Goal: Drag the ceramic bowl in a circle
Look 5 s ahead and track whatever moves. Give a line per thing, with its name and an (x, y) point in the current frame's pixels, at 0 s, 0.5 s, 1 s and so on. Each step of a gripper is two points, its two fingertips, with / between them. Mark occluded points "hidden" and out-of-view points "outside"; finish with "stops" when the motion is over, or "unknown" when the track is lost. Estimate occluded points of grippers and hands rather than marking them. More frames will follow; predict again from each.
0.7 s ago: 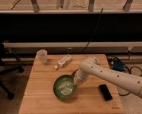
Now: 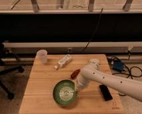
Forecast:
green ceramic bowl: (65, 93) (61, 98) (57, 101) (50, 99) (50, 92) (56, 86) (63, 83) (68, 87) (68, 95) (61, 98) (53, 98)
robot's right gripper: (77, 91)/(76, 92) (75, 96)/(75, 97) (68, 97)/(67, 97) (60, 91)/(60, 92) (59, 84)/(58, 85) (64, 79)/(63, 79) (74, 78)/(73, 78) (80, 84)/(79, 84) (80, 92)/(80, 92) (72, 93)/(71, 94) (64, 91)/(64, 92)

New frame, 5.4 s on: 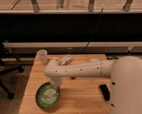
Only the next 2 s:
green ceramic bowl: (48, 96) (49, 89) (56, 83) (62, 85) (66, 90)
robot's right gripper: (58, 87)/(57, 88) (59, 81)/(58, 82) (66, 77)/(65, 77) (76, 80)/(75, 80) (78, 87)/(77, 87)

